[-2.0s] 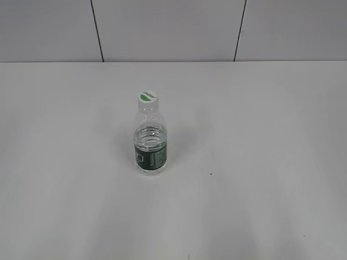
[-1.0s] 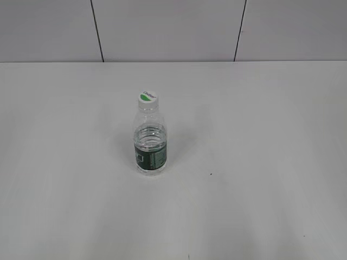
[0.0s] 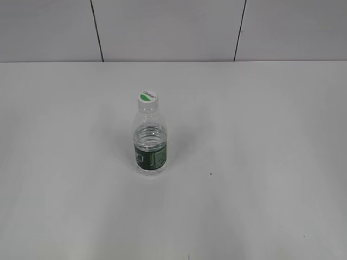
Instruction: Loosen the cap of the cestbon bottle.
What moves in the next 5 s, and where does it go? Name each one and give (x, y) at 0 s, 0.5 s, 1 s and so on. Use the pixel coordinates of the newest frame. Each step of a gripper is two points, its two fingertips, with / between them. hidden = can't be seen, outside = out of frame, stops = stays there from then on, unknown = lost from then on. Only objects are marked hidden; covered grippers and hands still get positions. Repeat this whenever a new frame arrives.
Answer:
robot's left gripper: outside outside outside outside/(2, 55) (36, 73)/(57, 78) (91, 109)/(105, 120) (113, 133)/(125, 155) (128, 127)/(138, 150) (144, 132)/(154, 154) (154, 130)/(164, 152) (157, 136)/(163, 152)
robot's right gripper: outside outside outside outside (288, 8)/outside (243, 26)/(266, 11) (218, 42)/(237, 26) (191, 59)/(210, 41) (191, 58)/(209, 39) (191, 54)/(209, 35) (166, 67)/(182, 45)

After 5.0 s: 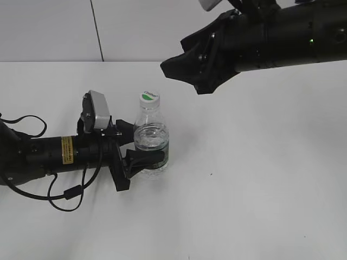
robot's right gripper: (166, 67)/(182, 45) (149, 53)/(169, 37) (217, 8)/outside (286, 58)/(312, 39) (257, 60)/(283, 44) (202, 67)/(225, 55) (147, 77)/(170, 61) (137, 101)/(158, 84) (138, 107)/(158, 91) (137, 101)/(155, 86) (139, 105)/(157, 90)

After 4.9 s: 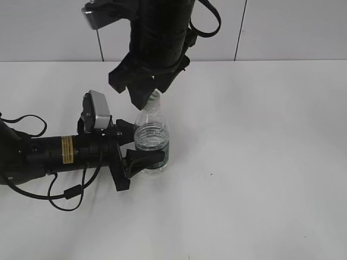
white bottle cap with green logo: (150, 99) (150, 99) (150, 99) (150, 99) (150, 99) (149, 94) (146, 81) (150, 72) (174, 61) (226, 60) (259, 115)
robot's right gripper: (139, 104)/(157, 89) (140, 105)/(157, 90) (141, 107)/(157, 94) (147, 107)/(152, 93) (155, 106)/(147, 92) (156, 102)/(145, 89) (151, 94)/(138, 82) (148, 83)/(147, 67) (168, 66)/(179, 56) (218, 62)/(231, 57) (253, 121)/(265, 117)

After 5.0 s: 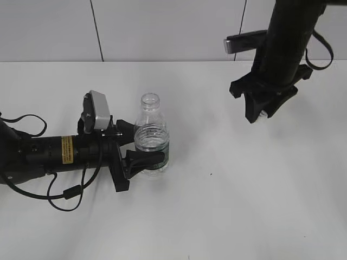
clear water bottle with green label: (152, 137) (152, 137) (152, 137) (152, 137) (151, 137) (150, 137) (145, 134) (141, 132) (138, 130) stops
white bottle cap with green logo: (258, 113) (266, 138) (264, 142) stops
robot's left gripper: (158, 138)/(163, 154) (158, 137)/(163, 154) (158, 137)/(164, 154) (158, 137)/(164, 154) (158, 137)/(164, 154) (153, 134)/(161, 156) (119, 117)/(127, 139) (86, 71)/(100, 93) (29, 71)/(54, 83) outside/(3, 86) outside
robot's right gripper: (252, 118)/(265, 113) (262, 145)/(275, 142) (257, 140)/(270, 138) (257, 141)/(273, 138) (253, 142)/(278, 138) (254, 142)/(279, 137) (255, 141)/(279, 136) (259, 94)/(284, 87) (302, 72)/(329, 57) (322, 88)/outside (317, 64)/outside

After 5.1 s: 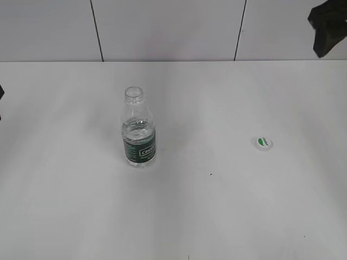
robot's right gripper: (322, 54)/outside outside outside outside stops

